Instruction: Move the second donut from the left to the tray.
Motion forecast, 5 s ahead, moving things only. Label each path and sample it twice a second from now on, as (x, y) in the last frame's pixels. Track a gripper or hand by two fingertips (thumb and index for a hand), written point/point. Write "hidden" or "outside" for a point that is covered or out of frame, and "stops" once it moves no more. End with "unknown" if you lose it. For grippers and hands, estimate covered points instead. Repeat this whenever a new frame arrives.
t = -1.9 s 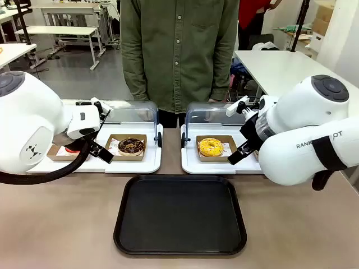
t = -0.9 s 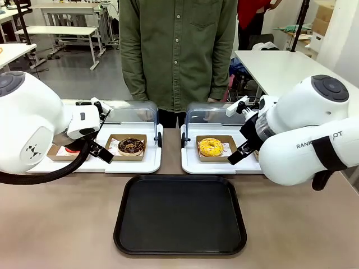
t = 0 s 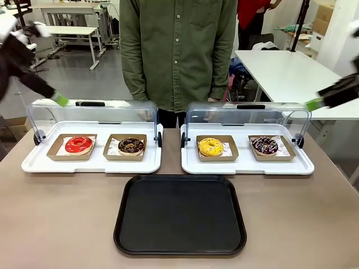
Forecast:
robot's left gripper: (66, 104)/(57, 97) (7, 104)/(18, 94) (8, 104)/(21, 95) (10, 104)/(22, 95) (4, 102)/(18, 94) stops
robot's right gripper: (319, 97)/(306, 107) outside outside outside outside stops

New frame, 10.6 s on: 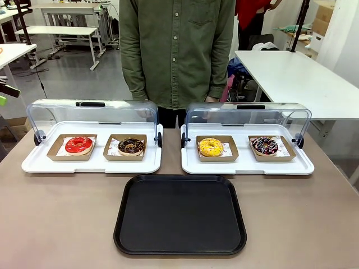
hand on the left: (150, 116)/(146, 121) (149, 116)/(146, 121) (150, 116)/(147, 121) (150, 116)/(147, 121) (150, 116)/(146, 121) (150, 116)/(146, 121) (149, 114)/(146, 119) (147, 106)/(143, 112) (146, 99)/(141, 105) (139, 94)/(136, 105) (131, 90)/(131, 105)

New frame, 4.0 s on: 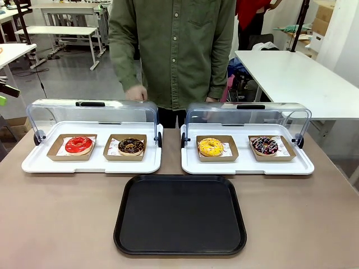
hand on the left: (146, 99)/(141, 105) (139, 94)/(136, 105) (131, 90)/(131, 105) (132, 89)/(131, 106) (133, 89)/(131, 106) stops
robot's left gripper: (5, 103)/(18, 94) (5, 103)/(18, 94) (5, 103)/(18, 94) (5, 103)/(18, 94) (5, 103)/(18, 94) (20, 100)/(33, 87) (68, 116)/(78, 100) (94, 143)/(102, 125) (97, 146)/(104, 127) (104, 150)/(111, 131) (107, 161)/(113, 142)

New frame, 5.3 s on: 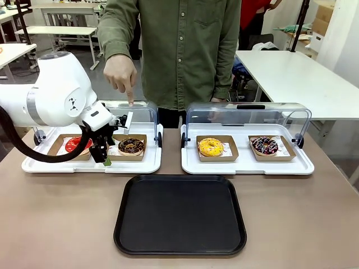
chocolate donut in cardboard box: (126, 147) (126, 147) (126, 147) (126, 147) (126, 147) (126, 147) (126, 146) (126, 146) (125, 134) (132, 133) (143, 155)
hand on the left: (134, 86)/(132, 106) (134, 86)/(132, 106) (134, 86)/(132, 106) (134, 86)/(132, 106) (134, 86)/(132, 106) (134, 86)/(132, 106) (135, 87)/(132, 102) (155, 113)/(151, 120) stops
robot's left gripper: (108, 164)/(113, 145) (108, 165)/(112, 146) (106, 164)/(111, 145) (107, 163)/(112, 145) (111, 159)/(113, 153) (111, 159)/(112, 156) (112, 158)/(112, 158) (112, 158)/(112, 158) (110, 145)/(110, 145) (116, 147)/(116, 147) (125, 173)/(125, 172)

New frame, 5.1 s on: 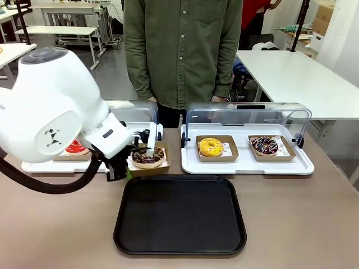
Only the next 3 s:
chocolate donut in cardboard box: (145, 159) (172, 180) (183, 195) (186, 202) stops
robot's left gripper: (129, 176)/(129, 176) (154, 199)/(154, 198) (165, 215)/(165, 215) (168, 223)/(168, 223) (166, 233)/(168, 217) (165, 230)/(168, 210) (162, 222)/(167, 190)

